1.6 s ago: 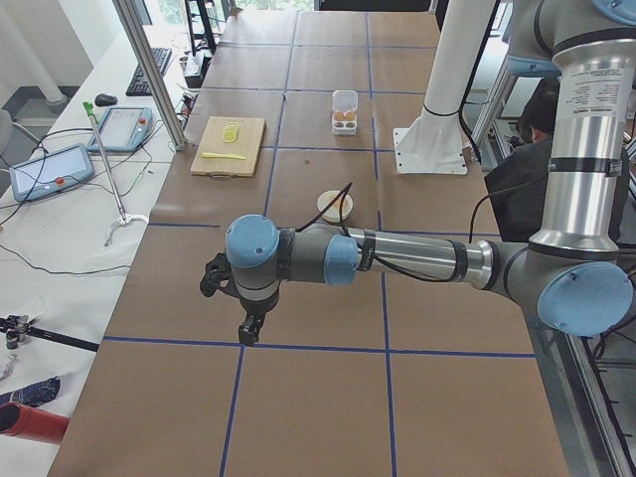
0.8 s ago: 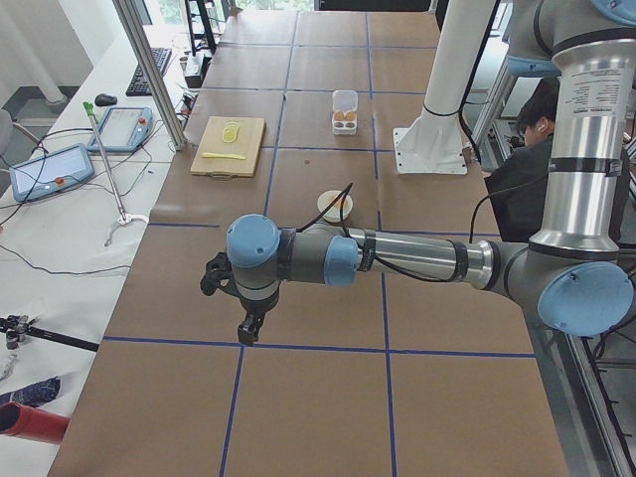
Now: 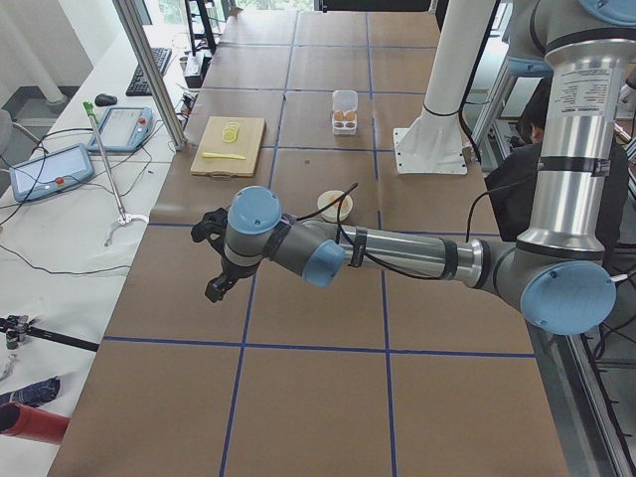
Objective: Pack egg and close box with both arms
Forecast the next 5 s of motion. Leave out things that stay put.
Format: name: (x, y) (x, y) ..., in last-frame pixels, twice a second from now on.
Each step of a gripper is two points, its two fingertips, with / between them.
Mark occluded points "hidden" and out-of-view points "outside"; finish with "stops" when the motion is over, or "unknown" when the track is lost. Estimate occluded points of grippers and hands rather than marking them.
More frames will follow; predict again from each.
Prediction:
brown egg: (340, 204) hidden hidden hidden (340, 204) (340, 204) (340, 204) (339, 203) (338, 202) (337, 201) (327, 184)
robot's left gripper: (221, 297)/(248, 272) (224, 256)/(250, 234) (264, 220)/(284, 200) (304, 203)/(317, 183) (324, 208)/(333, 192) (328, 211)/(337, 197) (332, 211)/(339, 196) (332, 212)/(340, 197) (332, 212)/(339, 198) (332, 209)/(336, 199) (316, 197)/(323, 189)

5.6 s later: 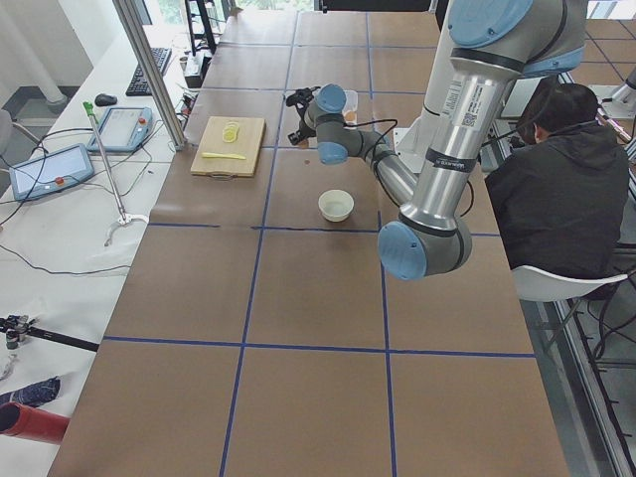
brown egg: (303, 143) (318, 135) (333, 126) (345, 121) (348, 122) (350, 123) hidden hidden hidden (352, 123) (352, 123)
robot's left gripper: (295, 145)/(305, 139) (301, 121)/(312, 117) (329, 119)/(338, 115) (341, 118)/(350, 114) (341, 114)/(350, 111) (337, 116)/(356, 109) (327, 113)/(346, 106) (305, 115)/(325, 109) (267, 139)/(288, 129) (239, 212)/(255, 193) (242, 306)/(249, 278)
robot's right gripper: (326, 15)/(324, 8) (326, 15)/(324, 8) (326, 15)/(324, 8) (326, 15)/(325, 8) (326, 15)/(324, 8) (326, 15)/(324, 8) (326, 15)/(324, 8) (327, 16)/(325, 9) (325, 15)/(323, 8) (315, 12)/(316, 5) (308, 10)/(308, 2)

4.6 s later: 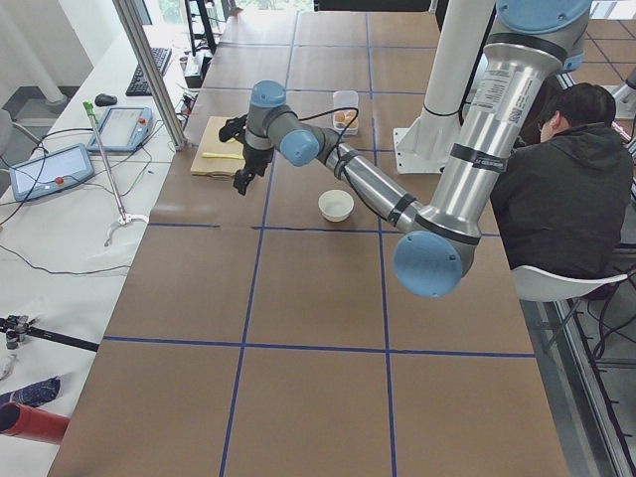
robot's left gripper: (235, 238)/(248, 216) (248, 325)/(254, 294) (256, 353)/(265, 316) (255, 355)/(266, 318) (253, 352)/(264, 316) (252, 346)/(263, 310) stops
robot's right gripper: (312, 11)/(313, 4) (308, 10)/(308, 3) (306, 13)/(304, 7) (306, 29)/(303, 25) (313, 53)/(311, 50) (331, 73)/(331, 73) (343, 94)/(343, 94) (338, 99)/(338, 98) (327, 88)/(327, 87) (319, 62)/(318, 61) (312, 36)/(311, 31)

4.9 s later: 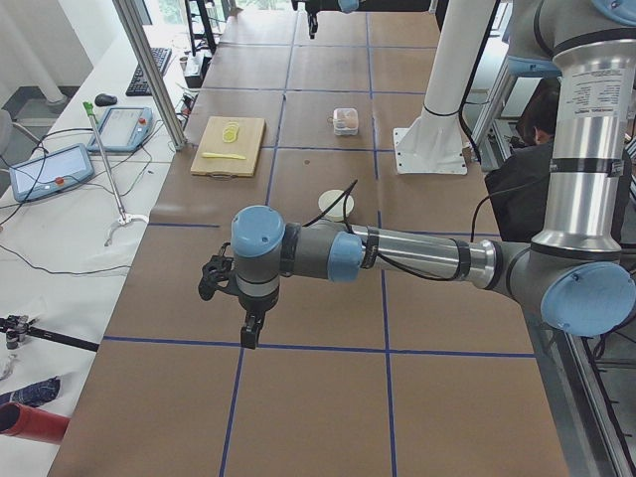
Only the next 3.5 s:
robot's left gripper: (253, 343)/(265, 307) (254, 343)/(265, 307) (253, 343)/(265, 307) (254, 343)/(265, 307) (255, 343)/(267, 307) (268, 352)/(278, 316) stops
robot's right gripper: (313, 40)/(312, 37) (314, 21)/(311, 12) (323, 15)/(321, 5) stops

